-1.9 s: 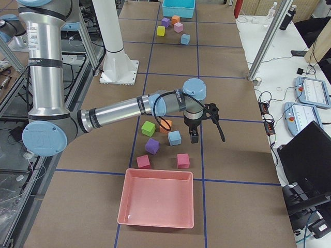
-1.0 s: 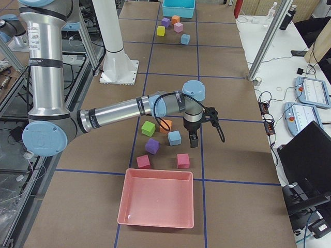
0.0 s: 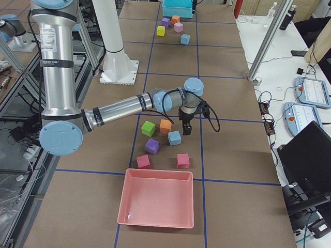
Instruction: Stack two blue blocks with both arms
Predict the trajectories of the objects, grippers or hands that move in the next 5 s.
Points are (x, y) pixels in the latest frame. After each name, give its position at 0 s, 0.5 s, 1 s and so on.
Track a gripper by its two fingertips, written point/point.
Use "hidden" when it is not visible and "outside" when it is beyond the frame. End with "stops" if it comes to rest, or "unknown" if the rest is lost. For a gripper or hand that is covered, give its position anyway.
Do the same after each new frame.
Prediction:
robot's left gripper: (194, 9)/(193, 13) (194, 16)/(193, 20) (193, 21)/(191, 26) (190, 27)/(188, 32) stops
robot's right gripper: (181, 120)/(184, 134) (181, 116)/(184, 129) (179, 123)/(181, 136) (177, 127)/(180, 140) (176, 128)/(178, 141) (175, 127)/(177, 139) (175, 127)/(177, 139) (174, 128)/(177, 140) (173, 129)/(176, 141) (174, 131)/(177, 143) (173, 133)/(176, 144)

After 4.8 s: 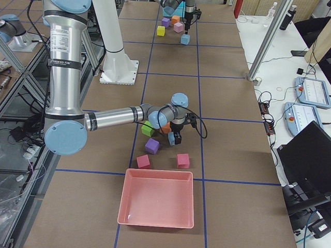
light blue block: (174, 138) (174, 138) (175, 136) (176, 135) (177, 127) (179, 110) (181, 94) (181, 82) (179, 77) (177, 72) (177, 71)
robot's left gripper: (188, 29)/(186, 34) (188, 29)/(186, 34) (188, 29)/(186, 34) (188, 30)/(186, 35) (188, 31)/(186, 36) (188, 32)/(185, 37) (188, 33)/(185, 39) (187, 35)/(184, 41) (187, 37)/(184, 42) (186, 38)/(184, 42) (185, 39)/(184, 42)
robot's right gripper: (173, 132)/(176, 143) (173, 134)/(176, 143) (175, 134)/(177, 141) (175, 133)/(178, 140) (179, 127)/(181, 134) (184, 115)/(186, 123) (187, 93)/(188, 100) (182, 80)/(182, 85) (179, 73)/(179, 78) (179, 70)/(178, 74) (177, 68)/(176, 72)

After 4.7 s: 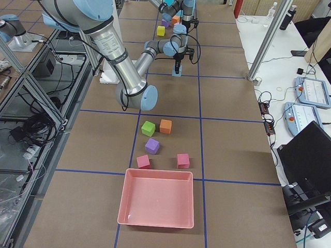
light blue block: (185, 39) (185, 39) (185, 39) (185, 39) hidden hidden hidden hidden hidden hidden (178, 63)
robot's left gripper: (185, 39)/(183, 42) (185, 39)/(184, 42) (186, 37)/(185, 40) (186, 37)/(186, 40) (187, 36)/(187, 39) (190, 38)/(190, 42) (191, 45)/(192, 49) (189, 51)/(189, 56) (186, 55)/(186, 59) (181, 58)/(181, 63) (179, 59)/(179, 64)
robot's right gripper: (178, 69)/(178, 74) (177, 67)/(176, 72) (176, 68)/(175, 72) (177, 67)/(176, 73) (180, 63)/(178, 71) (187, 66)/(186, 75) (195, 75)/(195, 85) (196, 78)/(197, 87) stops

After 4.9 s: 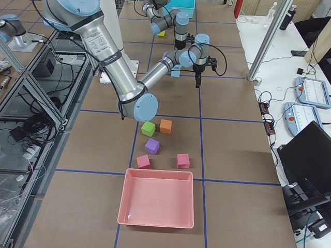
robot's left gripper: (179, 59)/(179, 64) (179, 59)/(179, 64) (180, 57)/(179, 64) (179, 57)/(179, 63) (184, 51)/(183, 57) (194, 33)/(192, 39) (203, 7)/(199, 12) outside outside outside outside
robot's right gripper: (196, 78)/(197, 87) (196, 78)/(197, 87) (196, 78)/(197, 87) (196, 78)/(197, 87) (198, 76)/(199, 85) (207, 75)/(209, 85) (214, 86)/(218, 98) (206, 110)/(210, 124) (188, 130)/(190, 147) (177, 141)/(178, 158) (176, 141)/(178, 158)

